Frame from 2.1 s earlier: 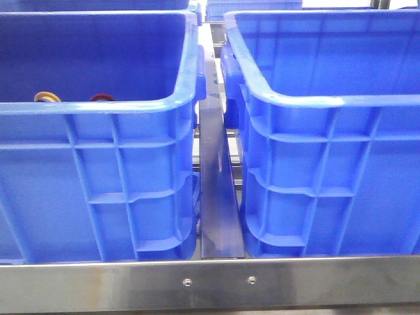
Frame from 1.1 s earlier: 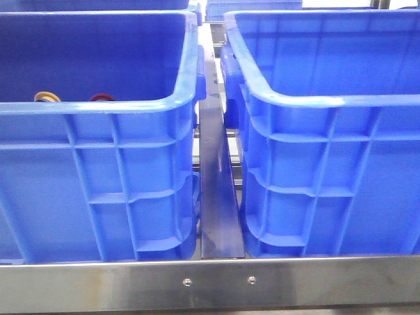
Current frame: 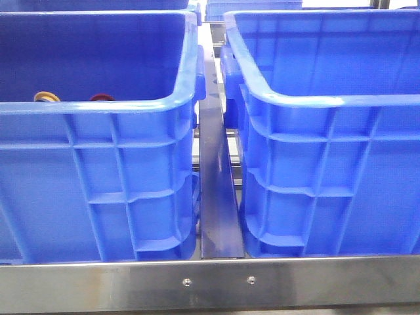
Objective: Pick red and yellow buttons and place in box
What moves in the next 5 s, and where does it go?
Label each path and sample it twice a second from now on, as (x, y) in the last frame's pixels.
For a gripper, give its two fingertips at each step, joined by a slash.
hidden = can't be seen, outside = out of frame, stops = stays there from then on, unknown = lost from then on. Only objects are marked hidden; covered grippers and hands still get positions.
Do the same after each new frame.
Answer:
yellow push button: (44, 108) (44, 108) (44, 108) (44, 108) (39, 96) (14, 41) (9, 16) (102, 23) (182, 41) (198, 49) (205, 53)
left gripper: outside outside outside (7, 111)/(36, 106) (19, 112)/(39, 107) (0, 58)/(24, 49) (0, 25)/(16, 15) (90, 31)/(116, 17) (166, 53)/(202, 37) (180, 64)/(220, 51) (185, 68)/(227, 56)

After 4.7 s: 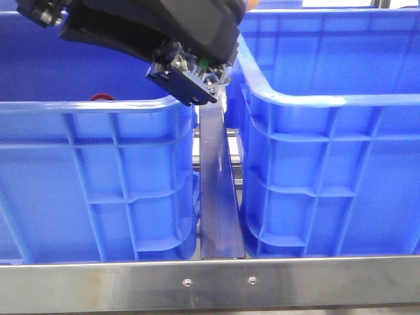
yellow push button: (205, 53) (205, 53) (205, 53) (206, 51) (209, 44) (213, 36) (247, 31) (328, 30) (359, 58) (352, 75) (346, 83)
left gripper: (185, 68)/(227, 56) (185, 68)/(227, 56) (185, 68)/(227, 56) (184, 69)/(228, 56) (180, 71)/(234, 54) (176, 73)/(239, 52) (174, 74)/(243, 52) (175, 74)/(243, 53) (175, 73)/(243, 52) (175, 71)/(243, 50) (175, 70)/(243, 48)
right gripper: outside outside outside outside outside outside outside outside (345, 45)/(375, 46) (336, 50)/(371, 51) (326, 57)/(366, 56)

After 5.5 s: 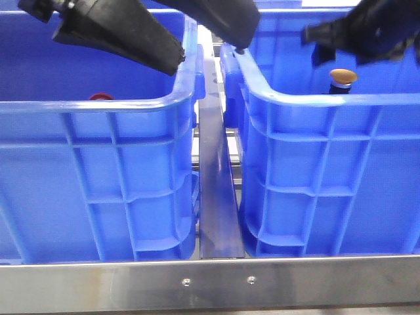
red push button: (100, 108) (100, 108) (100, 108) (100, 108) (100, 108) (100, 108) (100, 108) (101, 106) (117, 78) (148, 39) (195, 25)
left gripper: (175, 69)/(243, 47) (151, 45)/(215, 30) (127, 22)/(187, 13) (102, 11)/(159, 8) (76, 52)/(133, 47) (50, 93)/(107, 87) (72, 104)/(110, 99) (91, 111)/(114, 106) (104, 81)/(129, 74) (137, 40)/(165, 29) (186, 30)/(216, 22)

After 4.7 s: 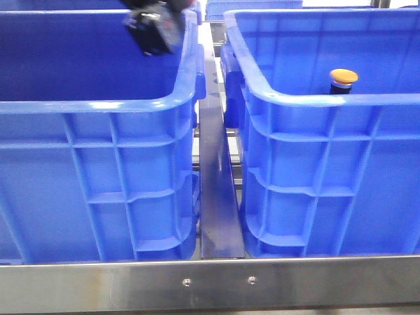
red push button: (160, 23) (218, 27) (215, 29) (215, 28) (214, 27) (257, 14) (383, 17) (404, 43) (403, 74) (396, 86) (396, 91)
left gripper: (150, 24)/(178, 10) (210, 34)/(241, 30) (207, 36)/(239, 33) (207, 35)/(238, 32) (206, 34)/(238, 31) (192, 24)/(251, 8) (192, 23)/(253, 8) (193, 23)/(253, 8) (193, 24)/(254, 8) stops
right gripper: outside outside (307, 13)/(308, 0) (279, 13)/(281, 0) (251, 13)/(253, 0) (283, 0)/(286, 0) outside (408, 29)/(419, 30) (393, 53)/(419, 55) (385, 69)/(412, 71) (381, 70)/(418, 72)

